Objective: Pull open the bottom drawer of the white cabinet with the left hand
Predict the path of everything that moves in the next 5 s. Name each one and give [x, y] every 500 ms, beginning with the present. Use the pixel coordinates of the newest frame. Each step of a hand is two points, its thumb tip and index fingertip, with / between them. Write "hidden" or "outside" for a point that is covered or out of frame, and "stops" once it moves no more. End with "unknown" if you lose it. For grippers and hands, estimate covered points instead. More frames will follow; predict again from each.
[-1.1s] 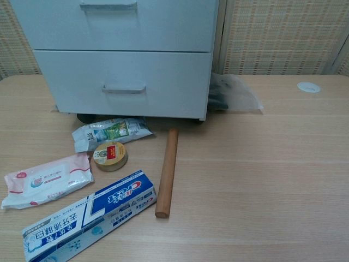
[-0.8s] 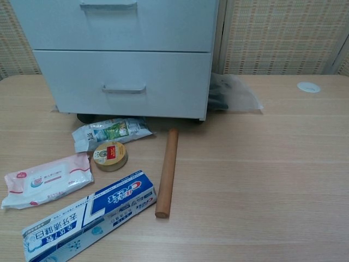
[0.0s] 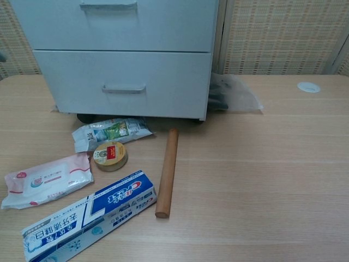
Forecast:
white drawer with metal handle: [127, 84] [127, 84] [127, 84] [127, 84] [126, 85] [122, 89] [119, 94] [116, 99] [115, 104] [113, 111] [113, 112]
left robot hand: [0, 71]/[5, 60] [66, 81]/[100, 72] [104, 87]/[135, 80] [101, 91]/[128, 87] [100, 95]/[126, 90] [93, 102]/[121, 98] [81, 111]/[112, 107] [69, 121]/[106, 116] [61, 129]/[103, 124] [47, 143]/[93, 138] [19, 133]/[66, 127]

